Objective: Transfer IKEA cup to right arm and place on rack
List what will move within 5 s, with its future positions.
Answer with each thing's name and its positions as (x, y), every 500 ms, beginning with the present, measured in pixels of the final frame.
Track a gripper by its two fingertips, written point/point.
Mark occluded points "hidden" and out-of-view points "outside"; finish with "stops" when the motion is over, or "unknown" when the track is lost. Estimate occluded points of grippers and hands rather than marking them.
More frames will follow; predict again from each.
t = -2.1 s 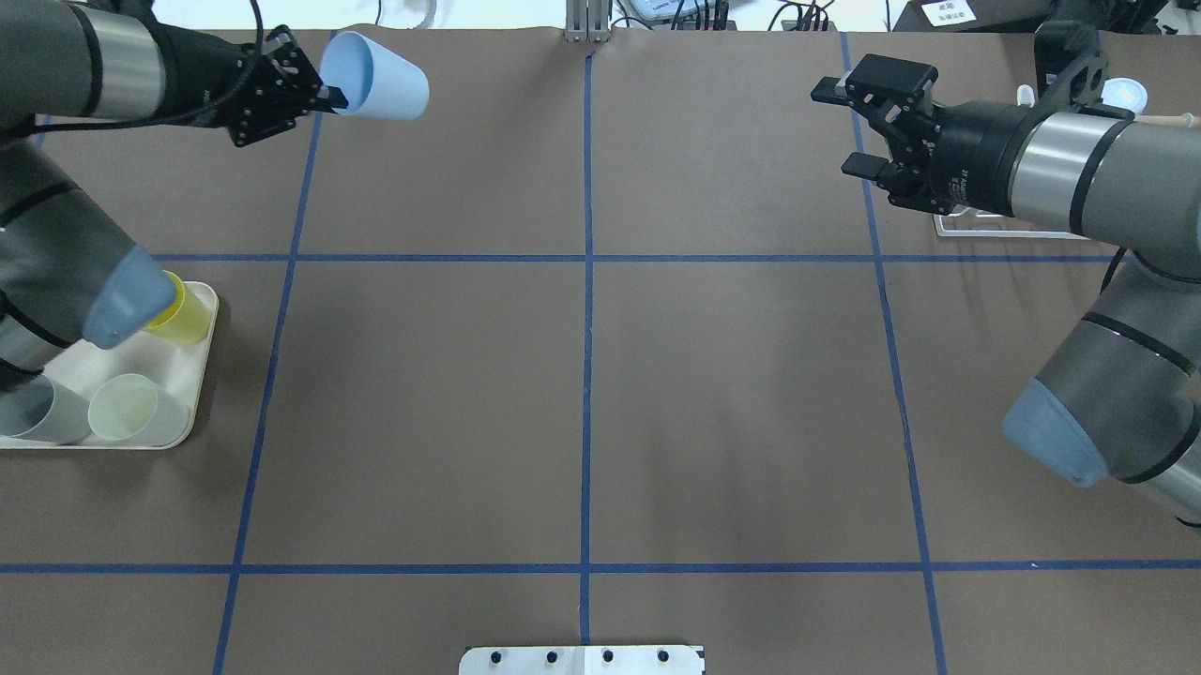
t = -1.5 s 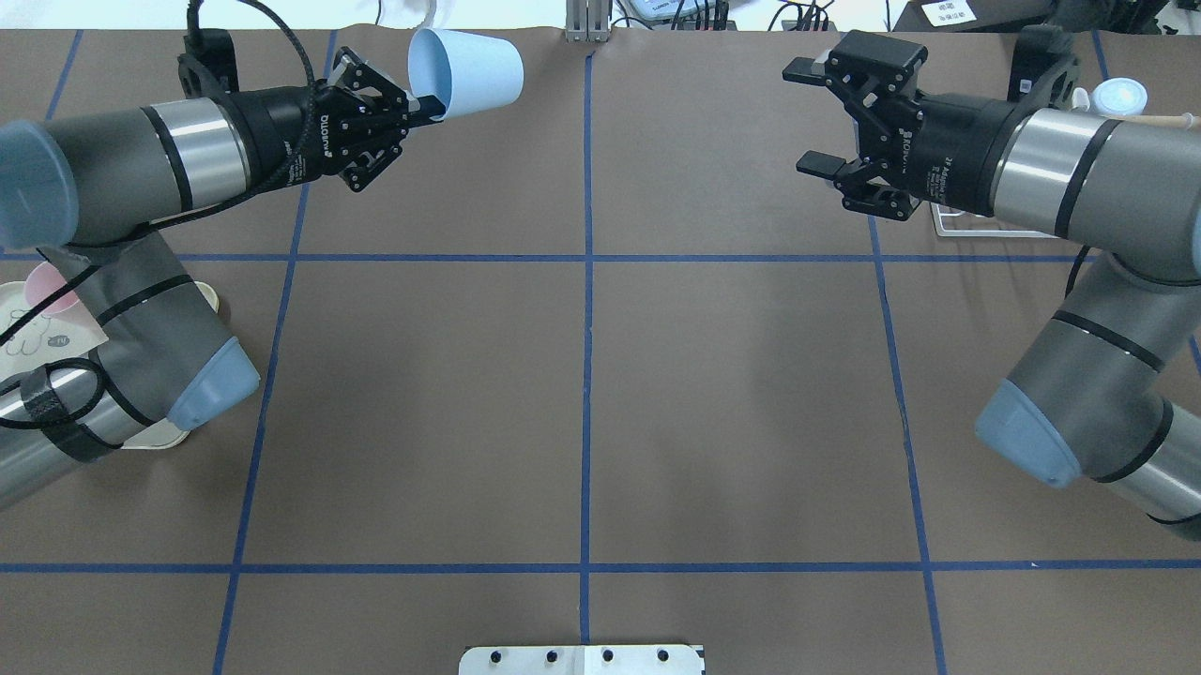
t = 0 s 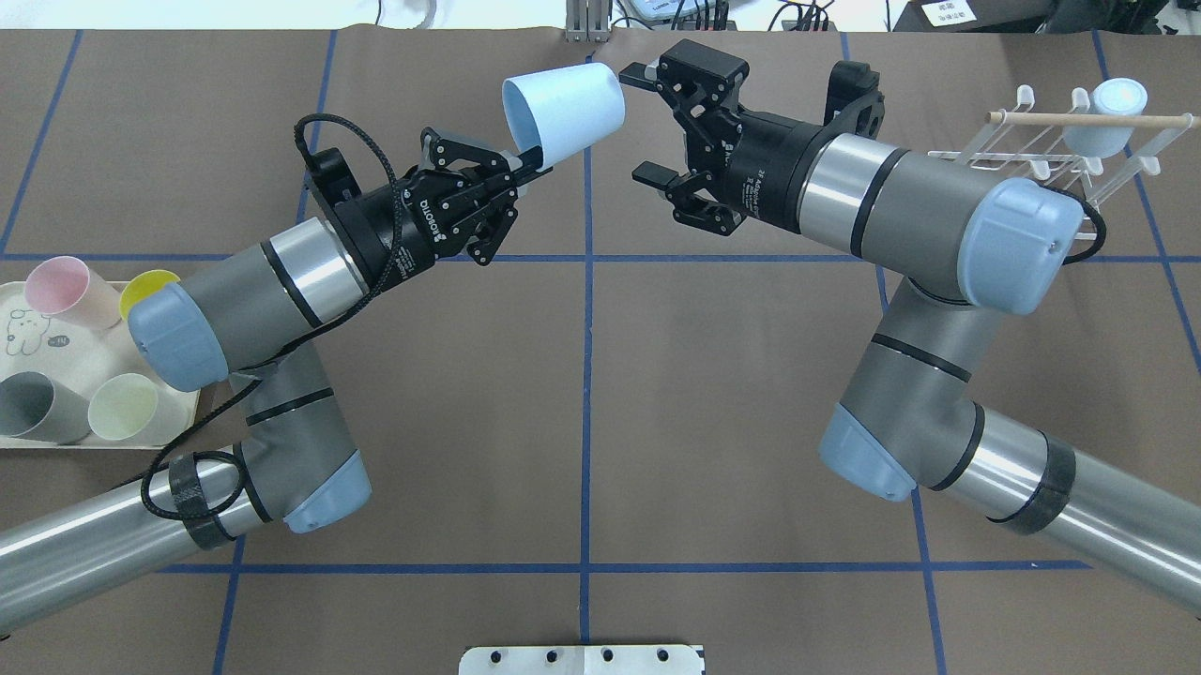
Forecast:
light blue cup: (563, 113) (576, 119) (588, 127) (601, 136) (616, 137) (626, 129) (635, 119) (644, 109) (831, 94) (1016, 82) (1098, 113)
robot's left gripper: (550, 158)/(549, 156) (564, 164)/(564, 162) (576, 173)/(576, 171) (589, 181)/(589, 179) (602, 179)/(601, 177) (606, 186)/(606, 184) (606, 214)/(596, 158) (598, 230)/(583, 148) (585, 214)/(579, 136) (578, 219)/(599, 154) (567, 224)/(609, 167)
robot's right gripper: (626, 77)/(638, 166) (623, 75)/(635, 164) (624, 76)/(636, 164) (625, 76)/(637, 164) (626, 73)/(638, 162) (622, 80)/(631, 149) (623, 80)/(632, 144) (673, 40)/(682, 103) (826, 4)/(840, 55) (1027, 28)/(1053, 62) (1184, 71)/outside

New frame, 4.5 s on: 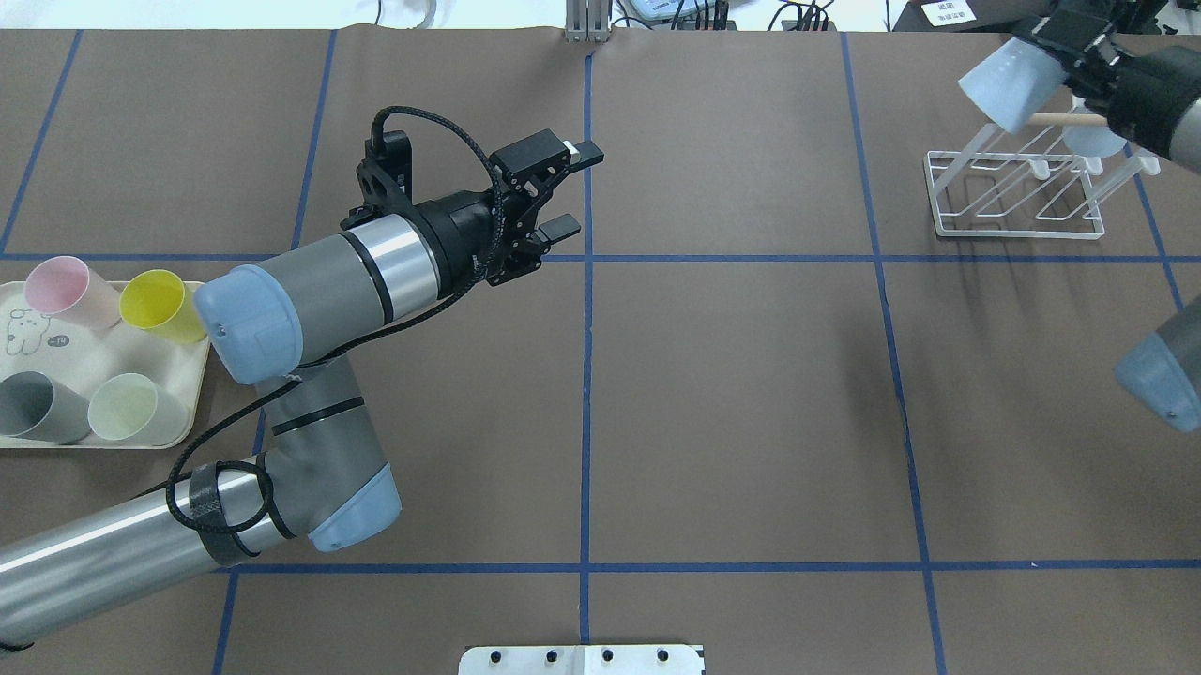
light blue cup: (1013, 81) (1095, 112) (1177, 142) (1191, 151) (1183, 152) (1174, 155) (1162, 159) (1134, 176) (1119, 186) stops
robot's left gripper: (579, 219)/(599, 153) (567, 224)/(609, 167) (562, 226)/(607, 171) (561, 228)/(605, 174) (560, 228)/(605, 174) (560, 227)/(605, 173) (561, 229)/(606, 175) (561, 229)/(606, 175) (558, 226)/(602, 173) (450, 176)/(513, 133) (201, 152)/(273, 135)
robot's right gripper: (1020, 27)/(1046, 62) (1180, 69)/outside outside outside (1196, 99)/outside (1171, 102)/outside (1161, 113)/outside (1154, 112)/outside (1145, 107)/outside (1115, 89)/(1182, 108) (1056, 65)/(1103, 107)

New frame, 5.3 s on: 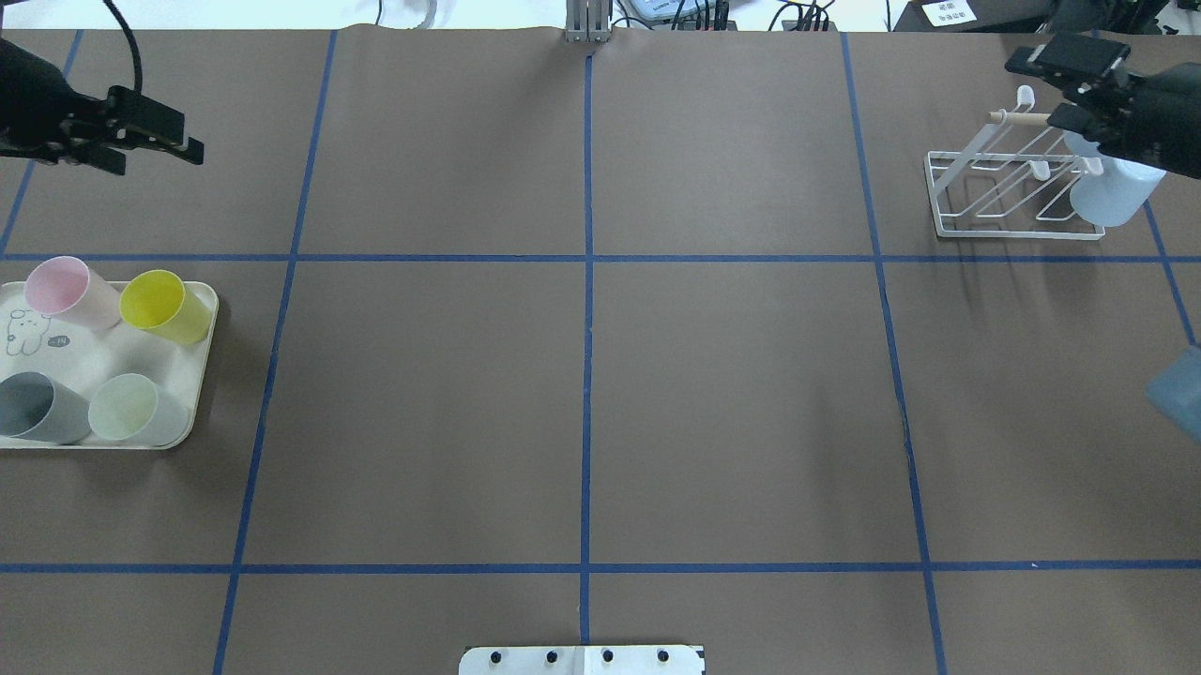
pink cup: (71, 294) (71, 294) (71, 294) (71, 294) (71, 294) (71, 294) (72, 294) (73, 292) (87, 212) (101, 131) (153, 88)
robot's left gripper: (98, 173)/(172, 168) (17, 191)/(89, 198) outside/(62, 229) outside/(50, 251) outside/(45, 263) outside/(57, 280) (8, 278)/(57, 287) (43, 284)/(45, 284) outside outside (148, 100)/(149, 99)
robot's right gripper: (967, 61)/(1003, 116) (817, 97)/(853, 153) (742, 115)/(778, 172) (731, 115)/(766, 174) stops

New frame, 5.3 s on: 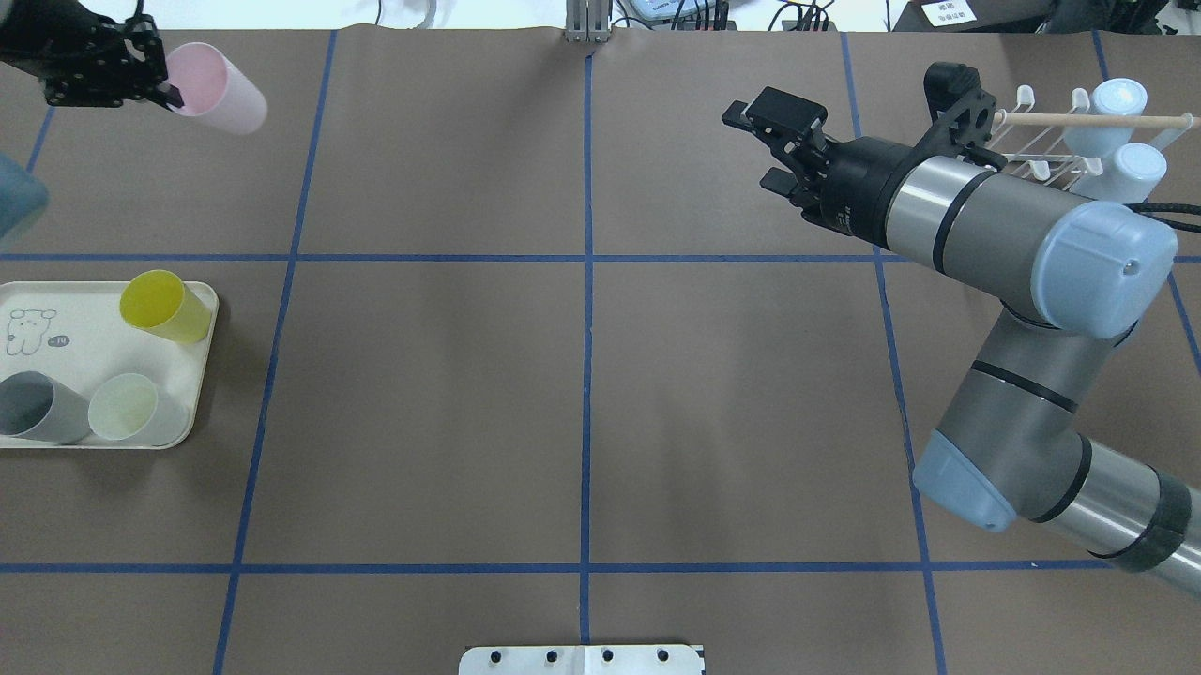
pink cup: (214, 88) (464, 127) (524, 105) (540, 103) (555, 102) (575, 105) (594, 115) (600, 125) (606, 129) stops
robot's left gripper: (268, 119)/(269, 118) (455, 160)/(456, 159) (502, 137)/(502, 135) (489, 110)/(489, 107) (537, 138)/(536, 136) (571, 154)/(570, 152) (590, 166)/(590, 164) (596, 171)/(595, 169) (602, 176)/(602, 174) (607, 183)/(606, 180) (608, 186)/(607, 182)
robot's right gripper: (730, 114)/(764, 174) (731, 100)/(753, 171) (691, 76)/(703, 159) (625, 70)/(639, 156) (615, 62)/(629, 149) (616, 68)/(631, 152) (616, 72)/(631, 155) (615, 71)/(630, 155) (615, 71)/(630, 155) (615, 71)/(630, 155) (612, 79)/(623, 142)

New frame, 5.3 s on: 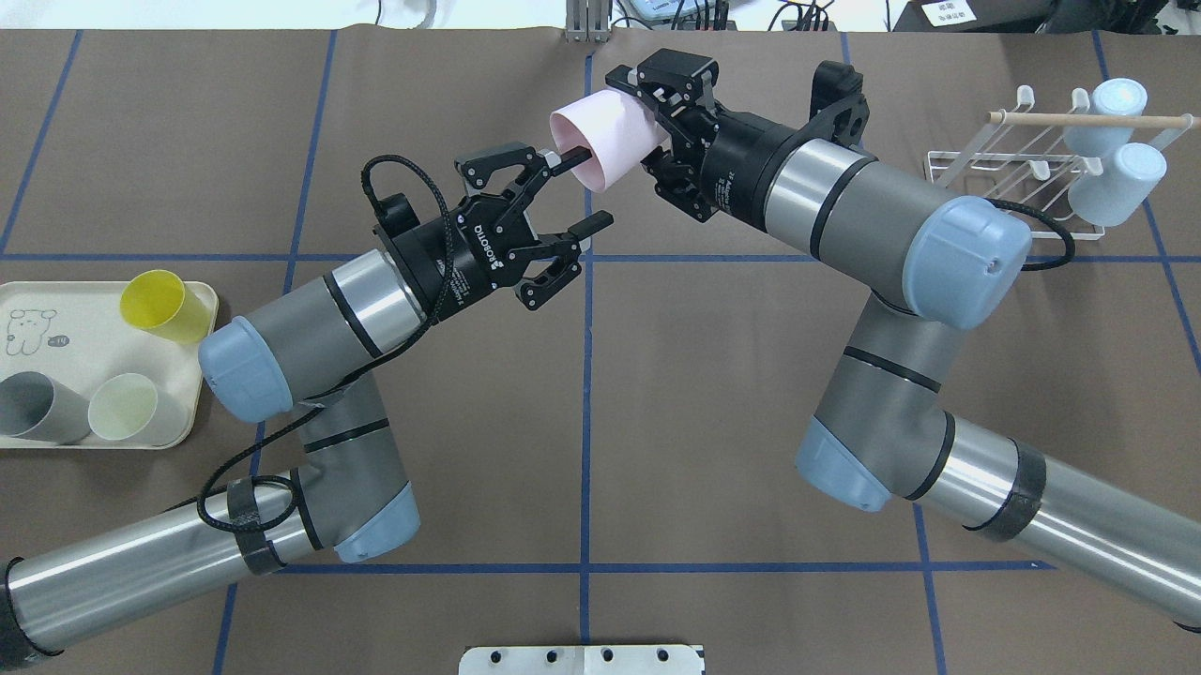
pink cup: (610, 135) (707, 98) (805, 61) (902, 24) (1032, 48) (1105, 55) (1108, 46) (1092, 47) (1079, 58) (1075, 68) (1079, 74)
robot's left gripper: (610, 212)/(590, 153) (605, 231)/(577, 144) (593, 227)/(590, 156) (576, 223)/(600, 168) (556, 219)/(604, 173) (536, 218)/(595, 177) (534, 219)/(594, 179) stops
robot's right gripper: (615, 78)/(626, 138) (645, 40)/(656, 101) outside/(781, 33) outside (1043, 16)/(1095, 36) (1129, 7)/(1191, 21) outside (1087, 8)/(1146, 18) (1059, 31)/(1116, 40) (1060, 41)/(1117, 49) (1063, 48)/(1119, 56)

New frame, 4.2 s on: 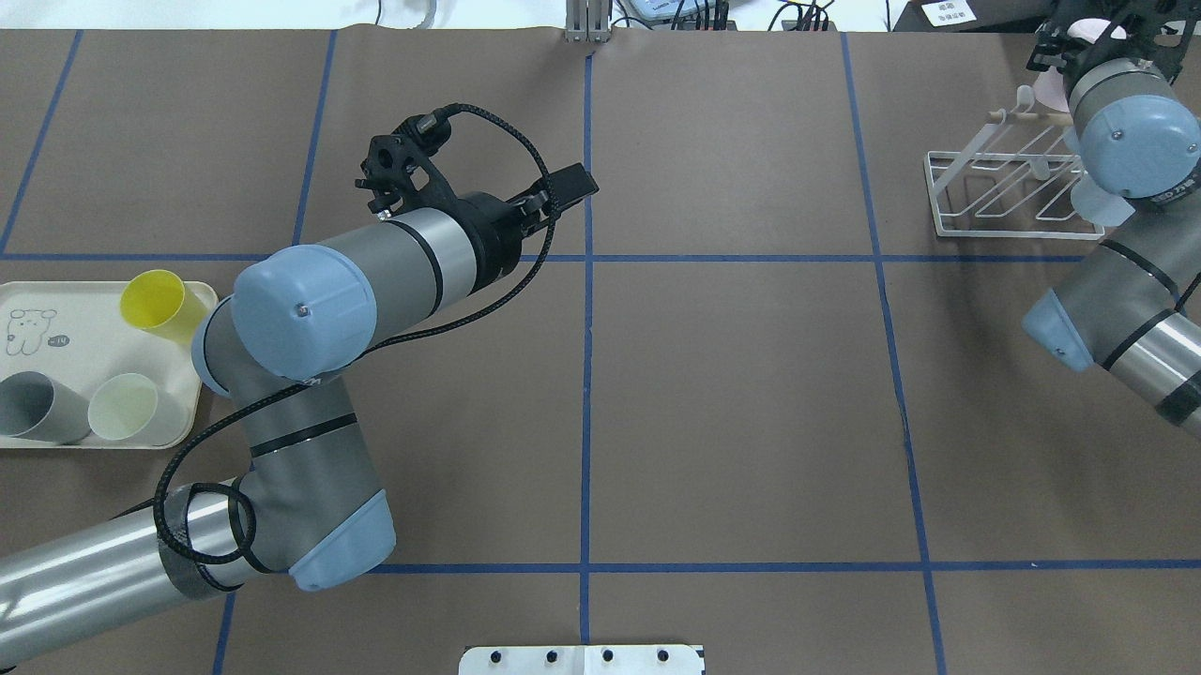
pink cup: (1073, 64) (1077, 70) (1081, 77) (1083, 79) (1081, 87) (1071, 101) (1062, 113) stops
robot's left gripper: (531, 224)/(591, 184) (533, 227)/(593, 187) (535, 228)/(594, 188) (535, 228)/(594, 189) (535, 229)/(595, 189) (535, 229)/(595, 189) (536, 228)/(595, 188) (533, 224)/(592, 184) (474, 205)/(537, 167) (330, 197)/(404, 175) (140, 253)/(216, 254)
robot's right gripper: (1059, 35)/(1116, 44) (1061, 44)/(1117, 52) (1066, 51)/(1122, 59) (1066, 52)/(1122, 60) (1071, 57)/(1127, 66) (1066, 61)/(1143, 71) (1067, 54)/(1147, 63) (1100, 34)/(1184, 42) (1126, 62)/outside (1096, 105)/(1165, 124) (1046, 111)/(1093, 155)

